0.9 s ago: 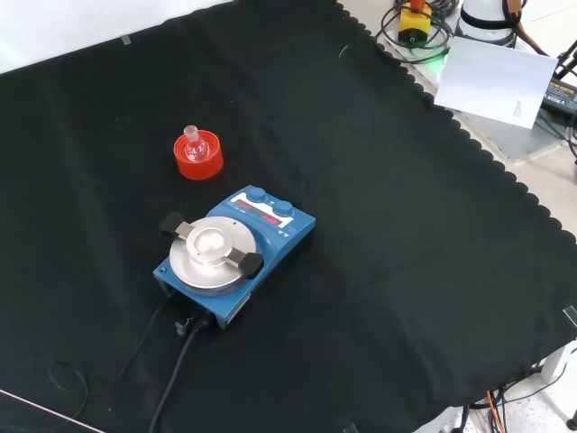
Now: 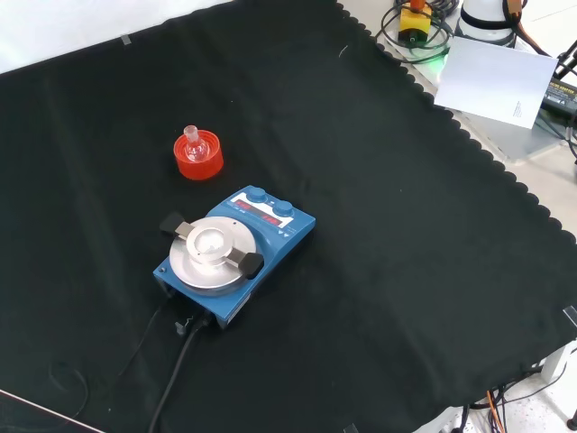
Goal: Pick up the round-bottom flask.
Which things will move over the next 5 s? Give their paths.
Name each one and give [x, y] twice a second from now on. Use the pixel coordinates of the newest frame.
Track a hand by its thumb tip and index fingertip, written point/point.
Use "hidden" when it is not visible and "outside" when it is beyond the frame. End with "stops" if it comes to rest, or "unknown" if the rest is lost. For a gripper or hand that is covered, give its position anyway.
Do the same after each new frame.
white five-fingered robot hand: outside outside outside [242, 41]/[199, 28] [238, 59]/[194, 46] [234, 75]/[187, 61] [224, 97]/[178, 85] [218, 120]/[172, 109] [210, 125]/[167, 113] [204, 127]/[162, 114] [211, 138]/[169, 129]

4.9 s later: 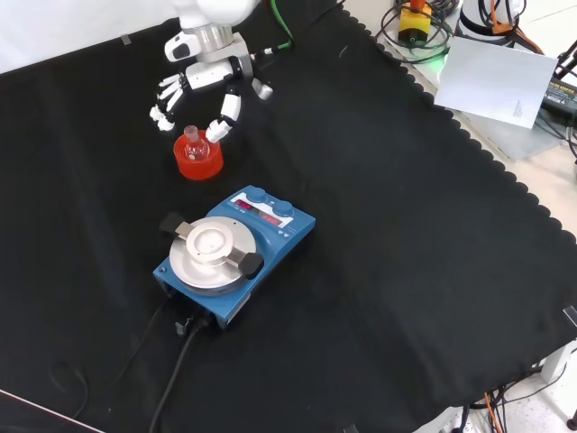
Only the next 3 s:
white five-fingered robot hand: [210, 138]/[168, 128] [214, 138]/[172, 131] [211, 140]/[175, 134] [209, 141]/[177, 136] [206, 143]/[179, 139] [205, 138]/[182, 133] [204, 134]/[185, 127]

